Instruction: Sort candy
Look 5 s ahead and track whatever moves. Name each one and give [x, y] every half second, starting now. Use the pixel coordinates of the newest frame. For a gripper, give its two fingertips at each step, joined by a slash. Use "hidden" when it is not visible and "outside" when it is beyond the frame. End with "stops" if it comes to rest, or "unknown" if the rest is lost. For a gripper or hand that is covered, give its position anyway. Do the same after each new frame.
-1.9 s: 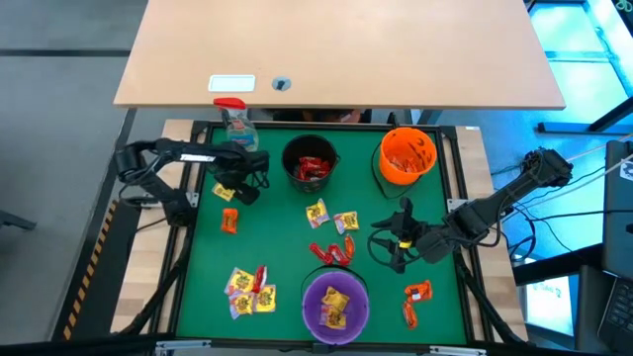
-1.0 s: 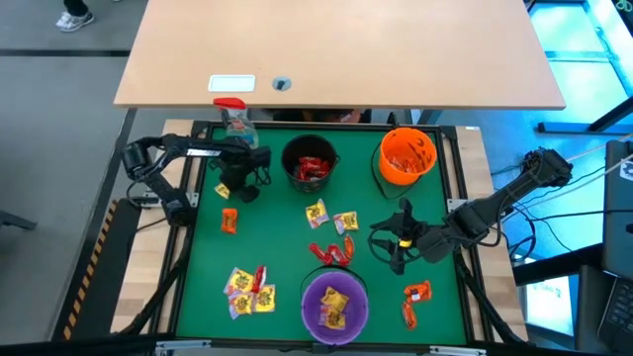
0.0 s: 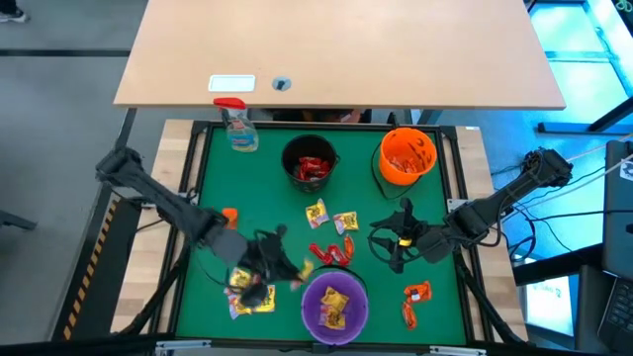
yellow candy packet: [302, 275] [314, 288] [324, 301] [322, 312] stops
robot's left gripper: [304, 277]/[304, 277] [320, 303]/[320, 303] [324, 293]/[321, 304] [325, 280]/[322, 293] [311, 262]/[307, 276] [289, 242]/[287, 254] [282, 236]/[281, 247] [282, 234]/[282, 246] [282, 234]/[282, 245] [283, 224]/[284, 235] [287, 209]/[289, 220]
robot's right gripper: [368, 238]/[370, 226] [368, 236]/[371, 225] [368, 237]/[371, 225] [366, 239]/[369, 227] [362, 242]/[365, 231] [361, 243]/[364, 232] [361, 239]/[364, 228] [356, 243]/[360, 231] [344, 245]/[345, 233] [341, 232]/[341, 220] [345, 224]/[346, 214]

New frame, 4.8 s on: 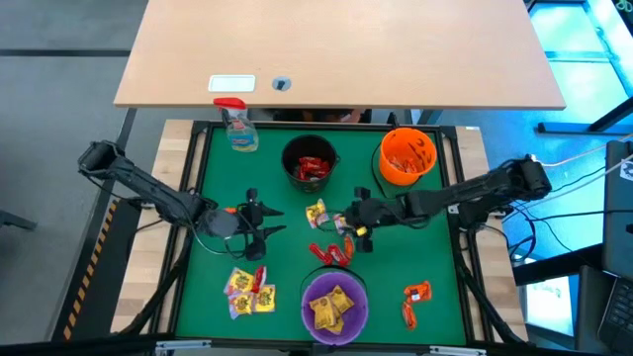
yellow candy packet: [346, 222] [347, 222] [347, 221] [347, 218] [347, 219] [342, 262] [340, 291] [337, 295] stops
robot's left gripper: [285, 215]/[286, 227] [283, 204]/[285, 214] [284, 197]/[287, 206] [285, 197]/[288, 207] [286, 206]/[288, 216] stops
robot's right gripper: [341, 227]/[341, 216] [351, 224]/[352, 215] [353, 231]/[353, 222] [353, 223]/[353, 222] [353, 219]/[353, 219] [349, 262]/[349, 262] [351, 290]/[351, 290] [346, 295]/[343, 290] [340, 278]/[337, 269] [333, 255]/[331, 246] [331, 246]/[329, 238]

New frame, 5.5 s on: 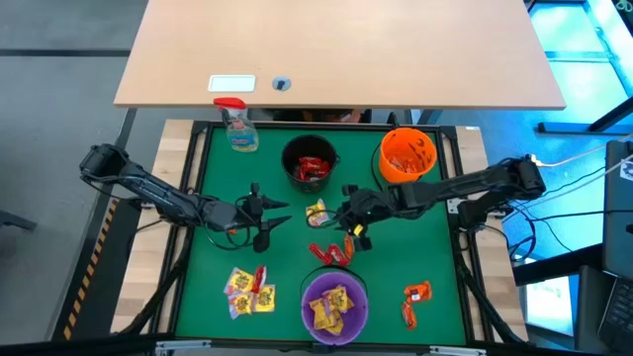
yellow candy packet: [318, 213] [318, 213] [318, 213] [318, 212] [318, 211] [326, 230] [334, 278] [331, 295] stops
robot's right gripper: [335, 229]/[334, 221] [334, 222]/[333, 214] [323, 224]/[320, 209] [325, 223]/[322, 210] [323, 215]/[323, 214] [331, 230]/[331, 230] [340, 287]/[340, 286] [343, 298]/[340, 291] [340, 279]/[337, 269] [329, 245]/[327, 237] [331, 247]/[330, 239]

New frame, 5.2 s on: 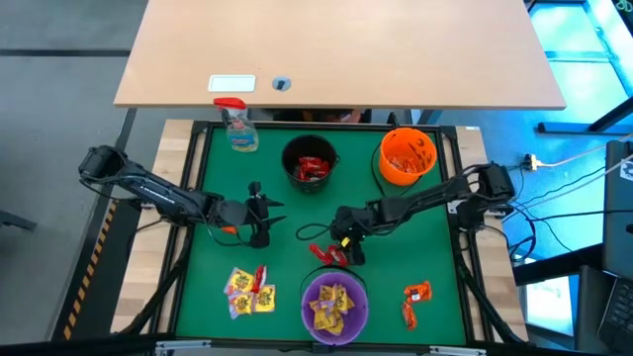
red wrapped candy bar: [338, 254] [338, 246] [337, 238] stops
robot's right gripper: [337, 250]/[335, 240] [340, 252]/[339, 241] [337, 234]/[337, 233] [339, 232]/[339, 230] [347, 241]/[346, 230] [355, 237]/[354, 226] [354, 237]/[354, 226] [351, 234]/[353, 223] [353, 231]/[357, 221] [357, 234]/[361, 225] [360, 230]/[361, 229]

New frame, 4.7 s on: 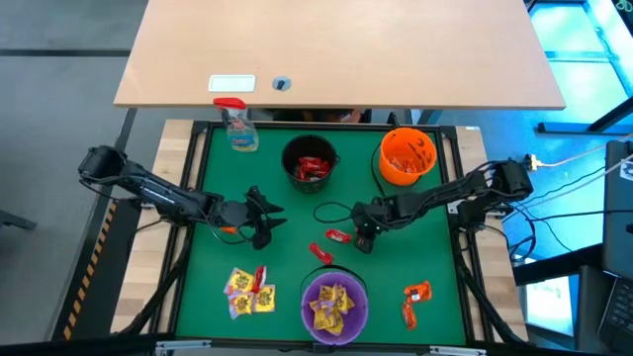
orange wrapped candy: hidden [367, 210] [380, 186] [397, 155] [400, 156] [400, 158] hidden [400, 159] stops
robot's left gripper: [285, 211]/[287, 220] [285, 211]/[287, 220] [286, 211]/[288, 220] [286, 212]/[288, 221] [288, 212]/[290, 222] [295, 211]/[295, 222] [294, 211]/[295, 221] [294, 207]/[296, 217] stops
robot's right gripper: [358, 233]/[360, 227] [362, 224]/[362, 223] [387, 161]/[388, 160] [406, 138]/[407, 137] [404, 140]/[410, 134] [382, 166]/[386, 159] [362, 204]/[363, 195] [360, 228]/[359, 219] [350, 242]/[348, 228] [347, 242]/[346, 236] [344, 232]/[344, 231]

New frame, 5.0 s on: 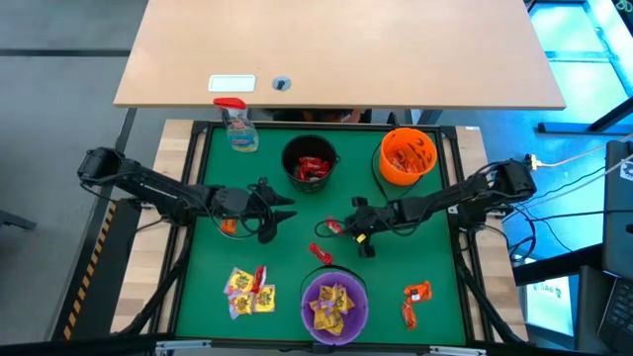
red wrapped candy bar: [334, 225] [326, 189] [321, 150] [319, 152] [316, 160] [314, 164] stops
red wrapped candy bar: [320, 253] [320, 253] [320, 253] [320, 253] [320, 253] [320, 253] [320, 253] [320, 253] [318, 253] [312, 219] [308, 194]
robot's left gripper: [295, 204]/[297, 213] [295, 207]/[296, 217] [295, 205]/[296, 215] [295, 205]/[296, 215] [295, 205]/[296, 215] [295, 213]/[295, 224] [305, 239]/[302, 250] [321, 249]/[316, 264] [316, 248]/[313, 255] [313, 224]/[313, 228] [304, 176]/[304, 180]
robot's right gripper: [344, 232]/[344, 231] [335, 202]/[335, 200] [330, 162]/[330, 160] [327, 162]/[327, 160] [325, 163]/[326, 155] [330, 193]/[330, 185] [332, 216]/[333, 208] [333, 216]/[334, 209] [335, 217]/[336, 209] [337, 217]/[337, 210] [341, 209]/[342, 202]

